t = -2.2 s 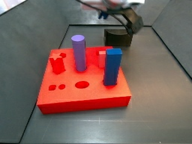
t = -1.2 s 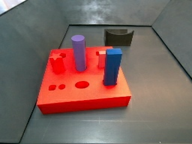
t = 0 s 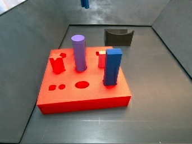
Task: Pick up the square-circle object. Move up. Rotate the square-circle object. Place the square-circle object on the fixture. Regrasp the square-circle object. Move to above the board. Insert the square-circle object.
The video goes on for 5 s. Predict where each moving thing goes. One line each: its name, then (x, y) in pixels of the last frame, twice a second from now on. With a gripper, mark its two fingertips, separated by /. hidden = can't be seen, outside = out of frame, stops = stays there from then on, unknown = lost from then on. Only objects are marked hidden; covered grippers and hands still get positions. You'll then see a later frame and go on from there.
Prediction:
blue two-pronged square-circle object: (85, 1) (84, 1) (84, 1) (83, 1) (83, 1) (83, 1) (84, 1) (84, 1) (83, 5) (83, 15) (84, 26)
gripper: outside outside outside outside outside outside outside outside (79, 0)/(88, 0) (80, 15)/(89, 15) (81, 26)/(89, 26)

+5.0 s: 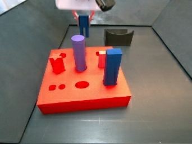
blue two-pronged square-circle object: (84, 26) (85, 32) stops
gripper: (81, 26)/(89, 26) (81, 32)/(89, 32) (76, 32)/(94, 32) (76, 32)/(94, 32) (76, 32)/(94, 32) (76, 26)/(95, 26) (75, 14)/(94, 14) (75, 16)/(93, 13) (77, 17)/(91, 12) (79, 18)/(89, 11) (82, 18)/(86, 11)

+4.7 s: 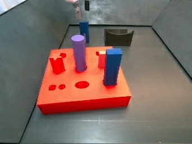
blue two-pronged square-circle object: (85, 32) (85, 32) (85, 32) (85, 32) (85, 32) (85, 32) (85, 32) (83, 32) (81, 29) (76, 16) (70, 4)
gripper: (80, 18)/(88, 11) (84, 18)/(84, 11) (87, 18)/(81, 11) (90, 17)/(78, 12) (93, 16)/(76, 13) (94, 15)/(75, 14) (93, 18)/(74, 18) (93, 29)/(75, 29) (86, 28)/(78, 28) (80, 16)/(72, 15) (76, 2)/(67, 0)

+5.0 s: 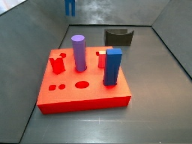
blue two-pronged square-circle object: (70, 4) hidden hidden hidden hidden hidden (88, 4) (74, 23) (59, 47) (56, 60) (55, 63)
gripper: (76, 2)/(67, 0) outside outside outside outside outside outside (85, 22)/(63, 23) (71, 49)/(53, 50) (64, 62)/(46, 64) (54, 68)/(37, 70)

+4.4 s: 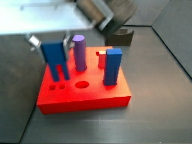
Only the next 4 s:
blue two-pronged square-circle object: (56, 60) (55, 63) (54, 66) (53, 69) (48, 70) (44, 70) (49, 70) (51, 74) (50, 78)
gripper: (68, 58)/(50, 60) (54, 68)/(37, 70) (57, 70)/(40, 71) (64, 69)/(47, 71) (51, 70)/(35, 71) (56, 70)/(40, 72) (58, 70)/(42, 72) (61, 75)/(46, 76) (61, 79)/(46, 79)

